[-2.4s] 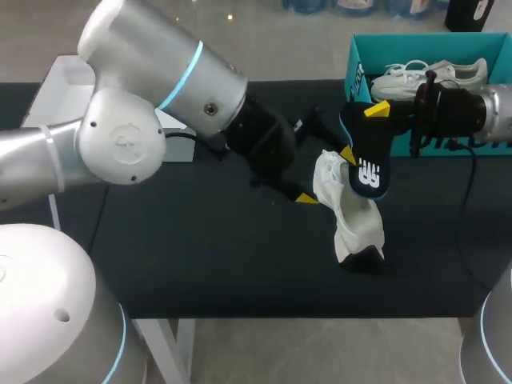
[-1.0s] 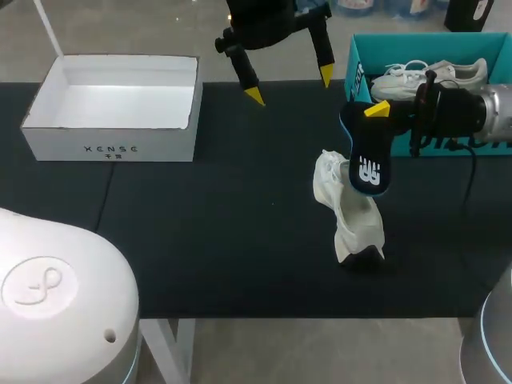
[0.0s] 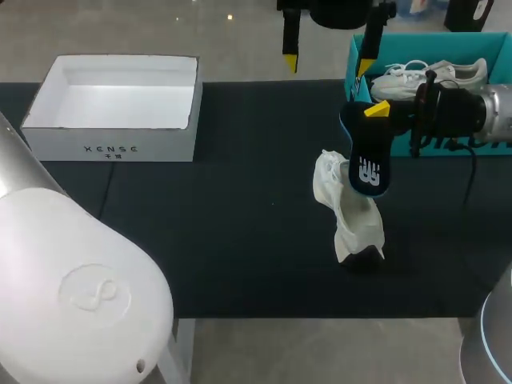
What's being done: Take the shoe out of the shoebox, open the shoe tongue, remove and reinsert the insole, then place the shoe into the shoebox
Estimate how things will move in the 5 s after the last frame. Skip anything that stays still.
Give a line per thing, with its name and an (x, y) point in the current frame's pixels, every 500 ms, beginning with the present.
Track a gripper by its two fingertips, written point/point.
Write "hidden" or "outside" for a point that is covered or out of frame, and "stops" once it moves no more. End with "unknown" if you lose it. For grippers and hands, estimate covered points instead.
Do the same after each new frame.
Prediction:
black insole: (368, 146) (360, 154) (354, 157) stops
left gripper: (294, 73)/(358, 77) (297, 71)/(360, 76) (297, 71)/(360, 76) (297, 71)/(360, 76) (299, 71)/(362, 75) (296, 91)/(360, 83) (288, 126)/(345, 102) (287, 143)/(331, 105) (295, 154)/(321, 107) (309, 162)/(314, 112) (328, 167)/(330, 115)
right gripper: (365, 114)/(366, 123) (354, 121)/(356, 130) (349, 122)/(350, 131) stops

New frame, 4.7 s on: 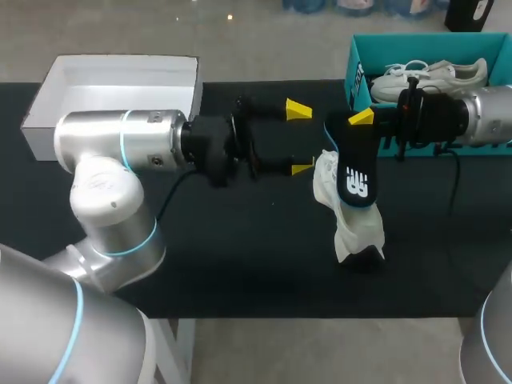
black insole: (354, 157) (354, 157) (354, 157) (355, 156) (354, 154) (345, 161) (340, 161) (336, 161) (332, 162) stops
left gripper: (314, 166)/(312, 114) (337, 168)/(342, 116) (340, 162)/(348, 120) (340, 151)/(346, 135) (337, 150)/(344, 141) (328, 156)/(334, 146) (323, 156)/(329, 146) (318, 157)/(325, 146) (314, 157)/(321, 147) stops
right gripper: (349, 122)/(350, 131) (349, 122)/(350, 131) (349, 122)/(350, 131) (349, 121)/(351, 133) (360, 120)/(363, 144) (397, 131)/(406, 160) (412, 142)/(430, 138) (426, 152)/(454, 116) (438, 161)/(474, 99) stops

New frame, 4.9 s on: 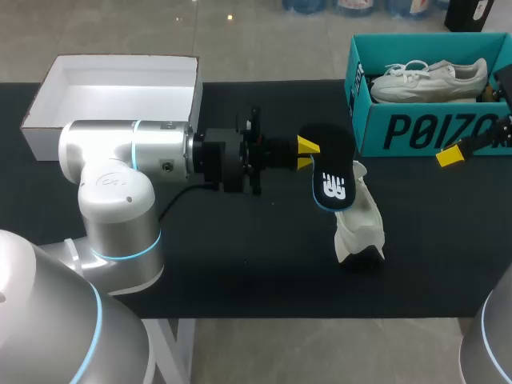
black insole: (330, 165) (330, 165) (330, 165) (330, 165) (330, 165) (342, 183) (354, 201) (364, 215) stops
left gripper: (314, 160)/(320, 150) (314, 160)/(320, 150) (314, 160)/(320, 150) (314, 160)/(320, 150) (314, 160)/(320, 150) (328, 178)/(334, 169) (342, 196)/(348, 189) (353, 211)/(359, 205) (352, 212)/(357, 207) (351, 214)/(356, 208) (348, 217)/(358, 204)
right gripper: (438, 162)/(474, 99) (438, 165)/(475, 104) (454, 165)/(487, 105) (470, 165)/(500, 105) (486, 165)/(510, 106) stops

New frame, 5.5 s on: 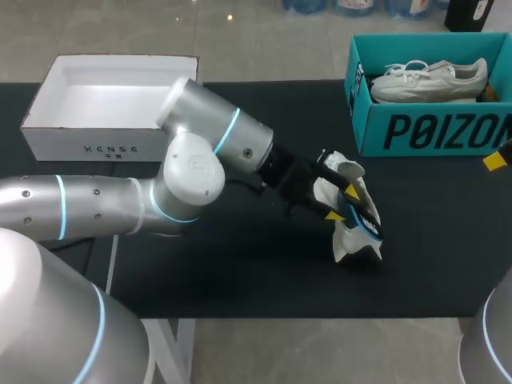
black insole: (359, 213) (360, 213) (356, 208) (355, 206) (356, 205) (355, 203) (355, 202) (355, 202) (354, 201) stops
left gripper: (345, 219)/(359, 200) (355, 211)/(360, 207) (347, 208)/(355, 202) (345, 212)/(357, 203) (350, 214)/(360, 206) (353, 214)/(360, 209) (352, 217)/(362, 209) (354, 215)/(363, 206) (354, 210)/(359, 206) (347, 211)/(357, 203) (345, 215)/(360, 200)

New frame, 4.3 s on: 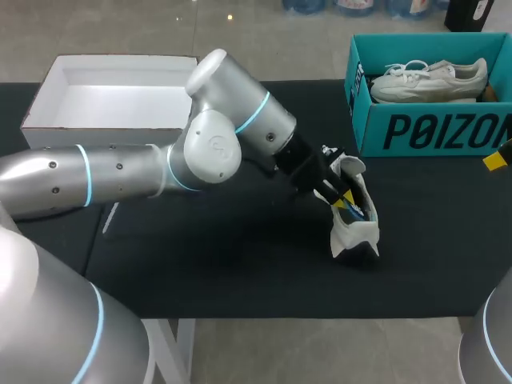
left gripper: (349, 208)/(354, 204) (345, 216)/(361, 202) (345, 214)/(358, 198) (353, 214)/(359, 208) (351, 211)/(356, 207) (345, 214)/(358, 204) (337, 220)/(364, 199) (332, 224)/(368, 196) (340, 220)/(368, 200) (349, 216)/(369, 204) (354, 216)/(363, 212)

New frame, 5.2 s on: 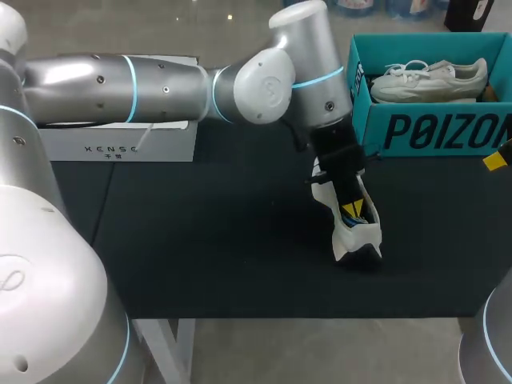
left gripper: (355, 218)/(359, 217) (354, 222)/(358, 221) (356, 221)/(360, 220) (350, 223)/(354, 222) (350, 224)/(354, 223) (349, 226)/(353, 225) (352, 227)/(356, 227) (357, 229)/(361, 228) (360, 226)/(364, 226) stops

